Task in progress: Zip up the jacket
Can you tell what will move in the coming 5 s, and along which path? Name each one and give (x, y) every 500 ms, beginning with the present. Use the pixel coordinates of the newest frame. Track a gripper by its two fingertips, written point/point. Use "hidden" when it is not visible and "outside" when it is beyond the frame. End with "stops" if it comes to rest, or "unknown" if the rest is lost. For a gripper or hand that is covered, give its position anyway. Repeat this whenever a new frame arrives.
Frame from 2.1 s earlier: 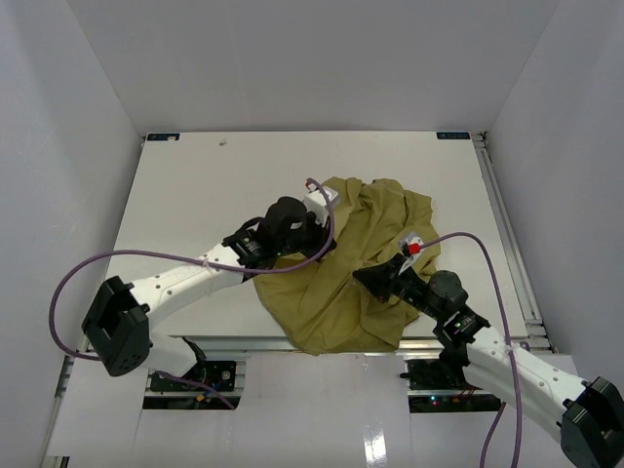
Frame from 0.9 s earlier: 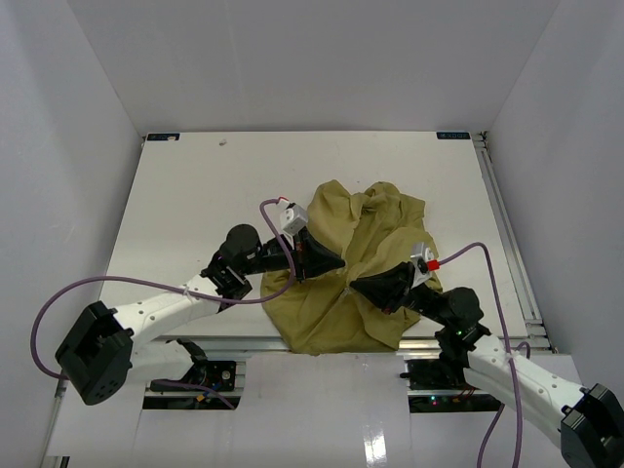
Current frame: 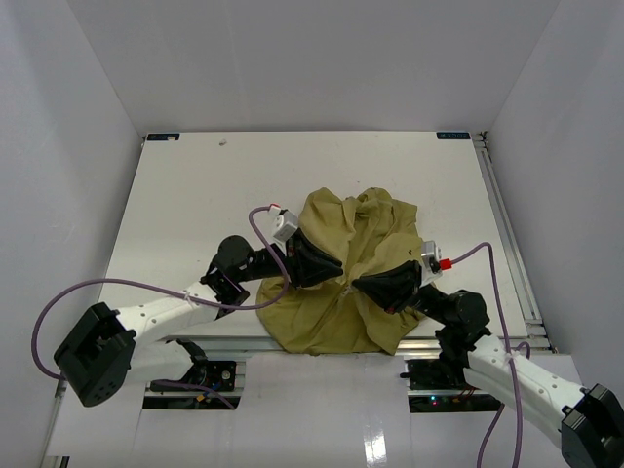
robot's left gripper: (342, 264)/(343, 270) (319, 267)/(325, 271) (281, 272)/(289, 272) (304, 268)/(313, 272) (328, 286)/(336, 292) (331, 288)/(340, 294) (329, 291)/(337, 296) (331, 292)/(340, 299) stops
robot's right gripper: (353, 279)/(353, 279) (366, 266)/(366, 266) (375, 263)/(375, 263) (377, 263)/(377, 263) stops

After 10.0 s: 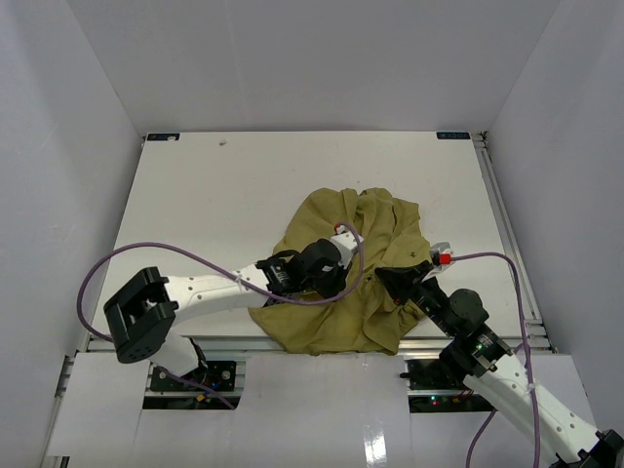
robot's left gripper: (345, 285)/(345, 285) (349, 270)/(349, 270) (331, 275)/(334, 276) (341, 285)/(348, 291) (344, 290)/(354, 297) (342, 292)/(353, 298) (343, 292)/(354, 297) (345, 294)/(352, 297) (348, 293)/(348, 293) (347, 287)/(347, 287) (346, 270)/(346, 270)
robot's right gripper: (376, 269)/(376, 269) (364, 274)/(364, 274) (367, 274)/(367, 274) (388, 269)/(388, 269) (391, 273)/(391, 273) (391, 273)/(391, 273) (391, 273)/(391, 273) (392, 273)/(392, 273) (392, 273)/(392, 273) (391, 273)/(391, 273) (369, 275)/(369, 275)

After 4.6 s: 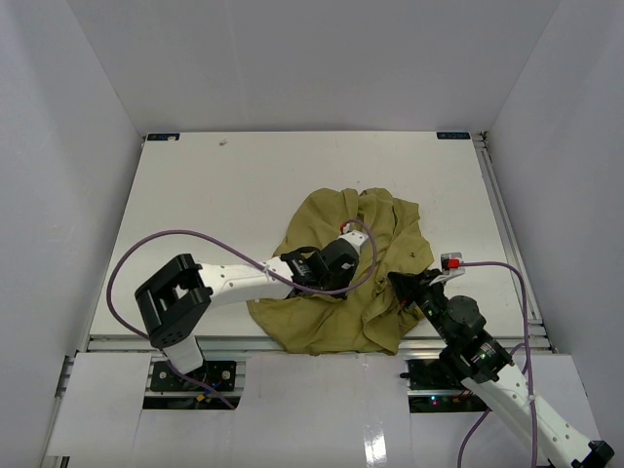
robot's left gripper: (346, 288)/(346, 288) (346, 268)/(346, 268) (339, 262)/(339, 262) (338, 256)/(338, 256) (337, 253)/(337, 253) (339, 249)/(339, 249) (339, 248)/(339, 248) (340, 247)/(340, 247) (342, 246)/(342, 246) stops
robot's right gripper: (389, 273)/(389, 273) (367, 276)/(367, 276) (363, 269)/(363, 269) (362, 267)/(362, 267) (356, 266)/(356, 266) (356, 261)/(356, 261) (352, 259)/(352, 259) (353, 257)/(353, 257) (356, 253)/(356, 253) stops

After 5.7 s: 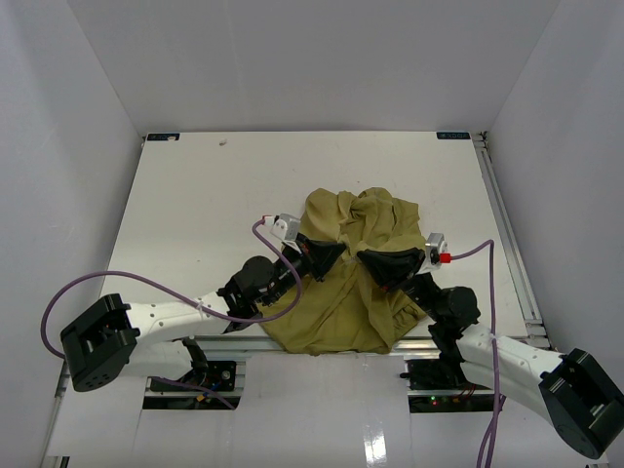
robot's left gripper: (345, 245)/(345, 245) (346, 245)/(346, 245) (350, 249)/(350, 249) (350, 254)/(350, 254) (352, 261)/(352, 261) (353, 266)/(353, 266) (349, 262)/(359, 275) (337, 249)/(352, 264) (329, 257)/(341, 266) (337, 268)/(348, 276) (341, 263)/(351, 271)

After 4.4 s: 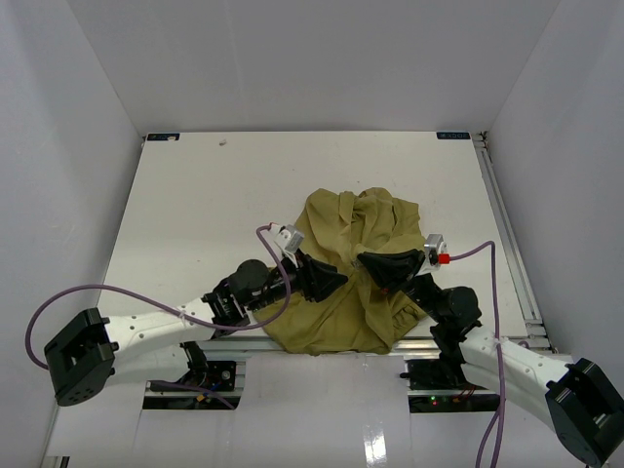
robot's left gripper: (337, 268)/(347, 276) (340, 264)/(350, 272) (341, 262)/(352, 270) (344, 262)/(353, 270) (349, 264)/(356, 270) (352, 266)/(352, 266) (349, 269)/(349, 269) (348, 274)/(348, 274) (350, 277)/(350, 277) (352, 278)/(352, 278) (345, 275)/(345, 275)
robot's right gripper: (359, 253)/(359, 253) (359, 253)/(359, 253) (360, 252)/(360, 252) (360, 252)/(360, 252) (360, 253)/(360, 253) (359, 254)/(359, 254) (358, 256)/(358, 256) (355, 259)/(355, 259) (354, 260)/(354, 260) (352, 260)/(352, 260) (346, 267)/(350, 262)

